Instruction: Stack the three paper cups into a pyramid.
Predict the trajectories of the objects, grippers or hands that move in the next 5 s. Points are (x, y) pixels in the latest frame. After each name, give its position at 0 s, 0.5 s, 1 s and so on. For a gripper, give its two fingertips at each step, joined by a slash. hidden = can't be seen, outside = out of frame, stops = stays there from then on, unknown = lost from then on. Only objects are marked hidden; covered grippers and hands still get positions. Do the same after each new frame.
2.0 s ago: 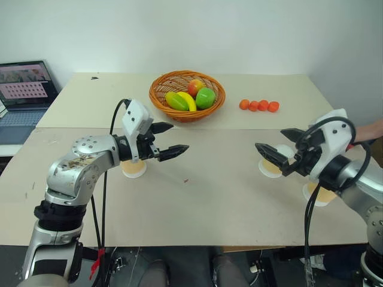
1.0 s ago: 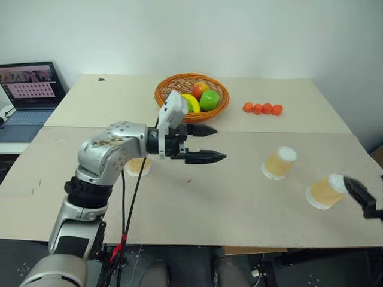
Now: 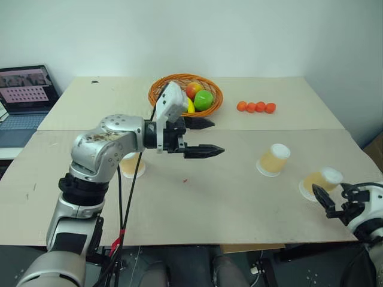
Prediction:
tan and white paper cup: (321, 185) (319, 183) (318, 171) (300, 129) (224, 149) (191, 168) (184, 171) stops
left gripper: (225, 150)/(215, 124) (220, 148)/(209, 123) (210, 151)/(198, 126) (169, 165)/(160, 141) (162, 165)/(153, 139) (164, 162)/(154, 137) (168, 162)/(158, 135) (171, 163)/(162, 136) (174, 166)/(167, 139) (181, 164)/(176, 135) (181, 163)/(176, 134)
right gripper: (312, 184)/(341, 183) (310, 176)/(336, 174) (309, 162)/(332, 157) (286, 125)/(313, 108) (211, 147)/(229, 127) (177, 166)/(192, 148) (169, 167)/(183, 148) (203, 151)/(219, 135) (284, 152)/(305, 144) (285, 171)/(308, 162) (272, 160)/(293, 150)

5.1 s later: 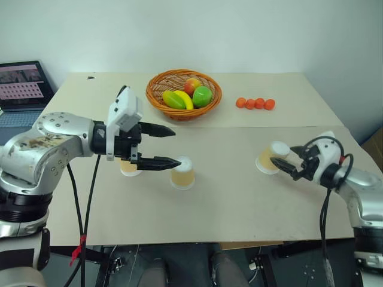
tan and white paper cup: (274, 160) (275, 158) (249, 149) (220, 174) (211, 175) (203, 176) (204, 176) (204, 176) (205, 176) stops
left gripper: (181, 163)/(176, 134) (177, 165)/(171, 136) (177, 166)/(171, 138) (177, 166)/(171, 137) (180, 167)/(173, 137) (181, 167)/(175, 137) (181, 167)/(175, 136) (177, 173)/(171, 143) (161, 167)/(149, 145) (145, 160)/(126, 147) (141, 153)/(119, 144)
right gripper: (270, 158)/(290, 148) (267, 151)/(284, 142) (242, 146)/(254, 129) (212, 172)/(220, 155) (201, 175)/(210, 157) (192, 177)/(201, 157) (200, 172)/(208, 151) (231, 158)/(238, 136) (236, 154)/(243, 132) (240, 150)/(248, 128) (244, 147)/(253, 124)

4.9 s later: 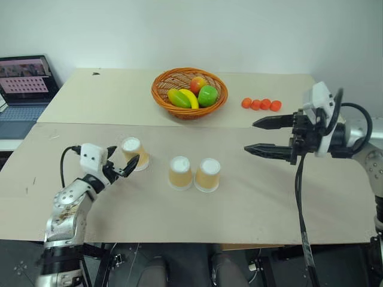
tan and white paper cup: (135, 154) (136, 154) (137, 142) (185, 120) (203, 136) (204, 144) (203, 147) (201, 151) (199, 153) stops
left gripper: (139, 154)/(117, 146) (147, 146)/(128, 138) (147, 132)/(129, 124) (199, 117)/(187, 95) (218, 135)/(211, 111) (219, 143)/(214, 121) (217, 147)/(212, 125) (216, 150)/(211, 129) (201, 143)/(192, 120) (165, 113)/(147, 99) (137, 120)/(114, 112)
right gripper: (244, 148)/(252, 124) (245, 145)/(256, 122) (250, 145)/(260, 121) (260, 168)/(271, 143) (260, 178)/(273, 153) (260, 173)/(273, 149) (262, 170)/(275, 147) (263, 168)/(277, 145) (266, 162)/(281, 141) (271, 151)/(289, 133) (272, 146)/(291, 133)

